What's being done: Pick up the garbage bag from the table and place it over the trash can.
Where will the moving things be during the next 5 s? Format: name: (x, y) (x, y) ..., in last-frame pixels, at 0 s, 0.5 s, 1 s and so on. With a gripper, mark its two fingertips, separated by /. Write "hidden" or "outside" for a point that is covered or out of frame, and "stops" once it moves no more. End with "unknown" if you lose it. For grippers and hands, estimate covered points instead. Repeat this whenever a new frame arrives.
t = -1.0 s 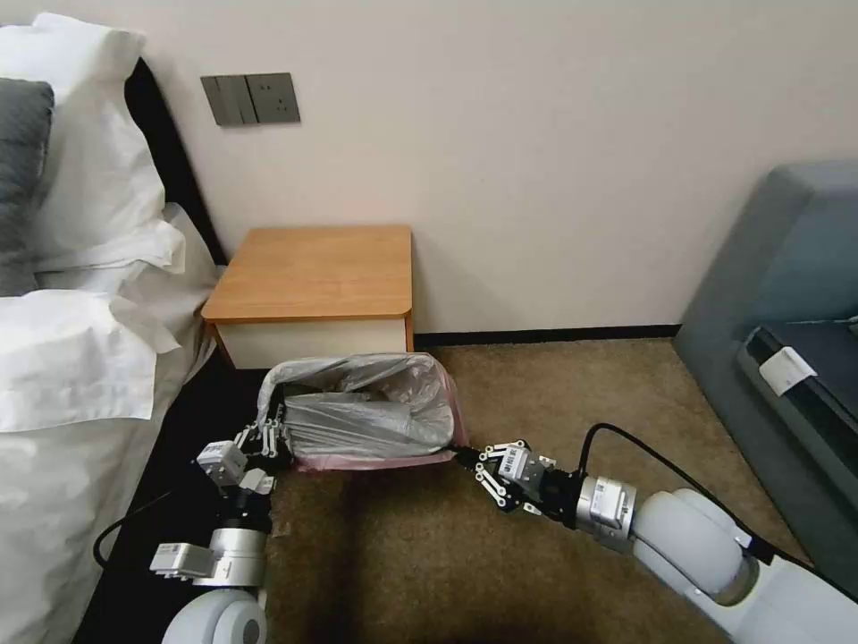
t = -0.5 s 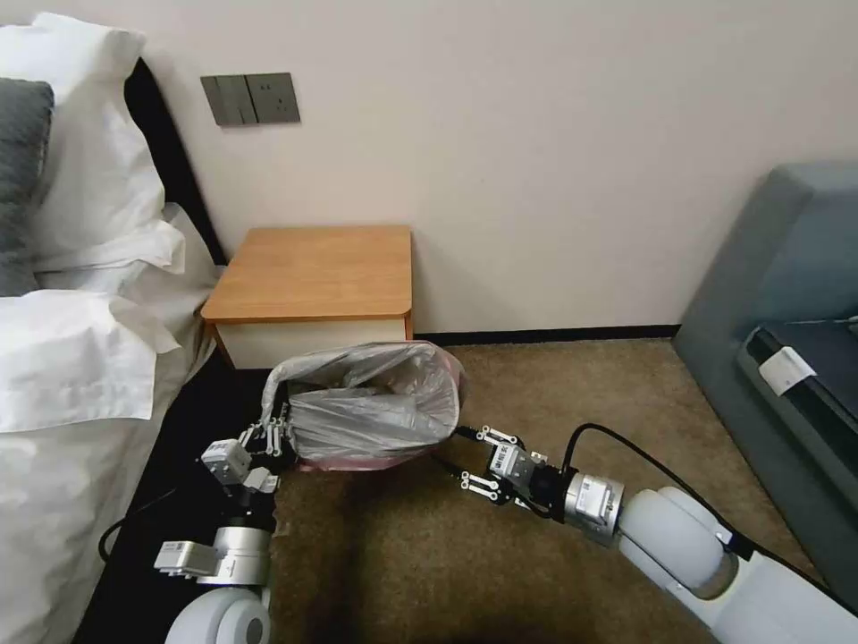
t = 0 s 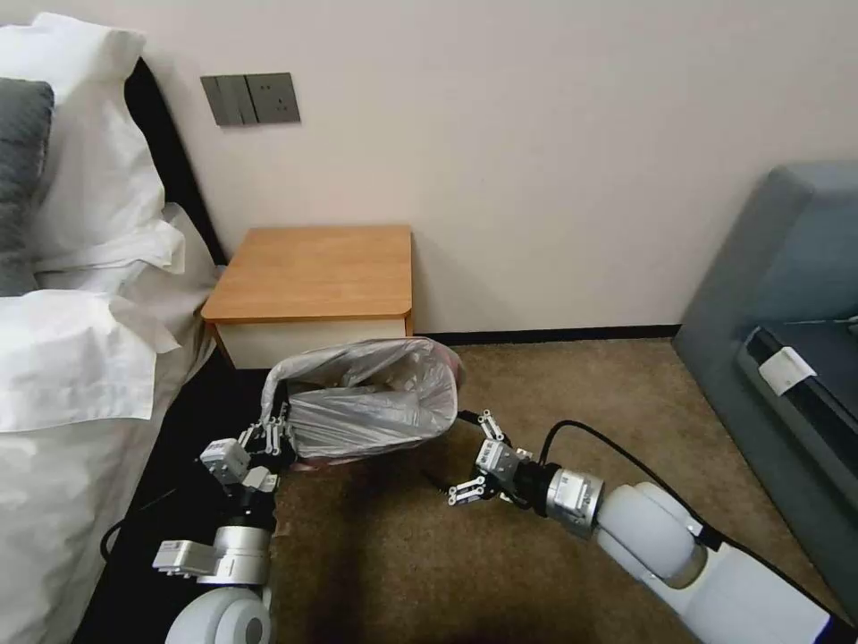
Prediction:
translucent garbage bag with pink edge: (363, 400) (359, 401) (354, 403) (357, 408) (370, 415) (383, 418) (396, 422) (400, 424) (400, 424) (383, 421) (386, 448)
gray trash can: (362, 405) (358, 406) (355, 407) (358, 412) (371, 418) (384, 421) (396, 425) (400, 427) (400, 427) (385, 423) (386, 451)
robot's left gripper: (278, 384)/(283, 383) (284, 381)/(288, 380) (276, 385)/(281, 384) (274, 386)/(279, 385) (295, 387)/(300, 387) (307, 385)/(312, 385) (323, 388)/(329, 388) (331, 387)/(337, 387) (330, 388)/(335, 388) (304, 392)/(309, 392) (312, 432)/(317, 431)
robot's right gripper: (450, 414)/(425, 472) (447, 434)/(420, 494) (476, 434)/(443, 492) (518, 352)/(470, 409) (415, 381)/(403, 420) (368, 430)/(368, 431) (365, 420)/(365, 420) (368, 415)/(367, 416) (368, 409)/(368, 409) (383, 397)/(383, 398) (501, 367)/(499, 368)

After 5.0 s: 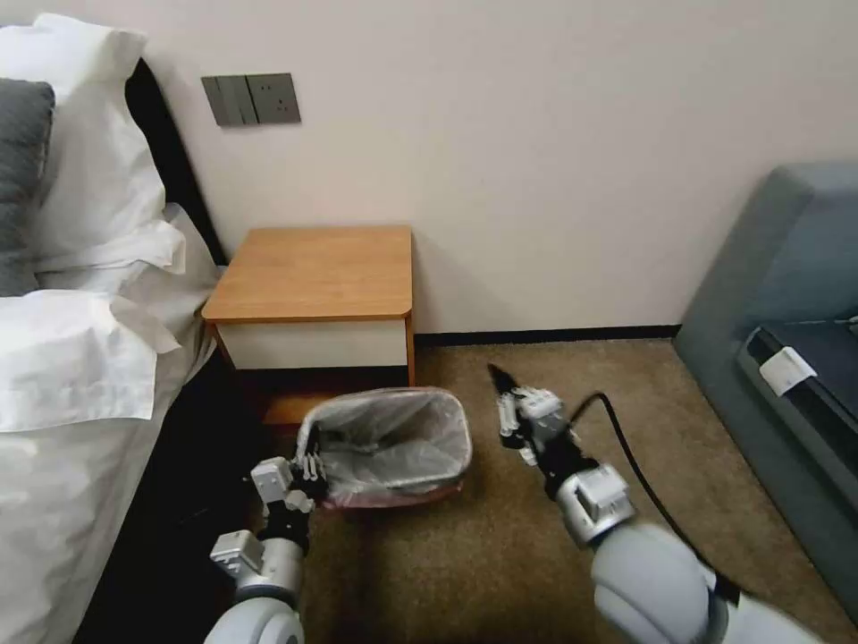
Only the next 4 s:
translucent garbage bag with pink edge: (386, 448) (416, 492) (432, 506) (433, 503) (430, 492) stops
gray trash can: (386, 451) (416, 494) (432, 507) (433, 505) (430, 497) stops
robot's left gripper: (312, 432)/(317, 431) (341, 468)/(346, 467) (356, 483)/(361, 482) (349, 486)/(369, 483) (322, 483)/(372, 475) (294, 453)/(353, 446) (265, 427)/(330, 429) (225, 465)/(298, 466) (226, 471)/(300, 471)
robot's right gripper: (501, 367)/(499, 368) (578, 385)/(536, 393) (599, 384)/(527, 395) (608, 382)/(533, 392) (601, 382)/(527, 392) (600, 392)/(526, 400) (650, 448)/(573, 448) (662, 456)/(583, 453) (665, 456)/(585, 454)

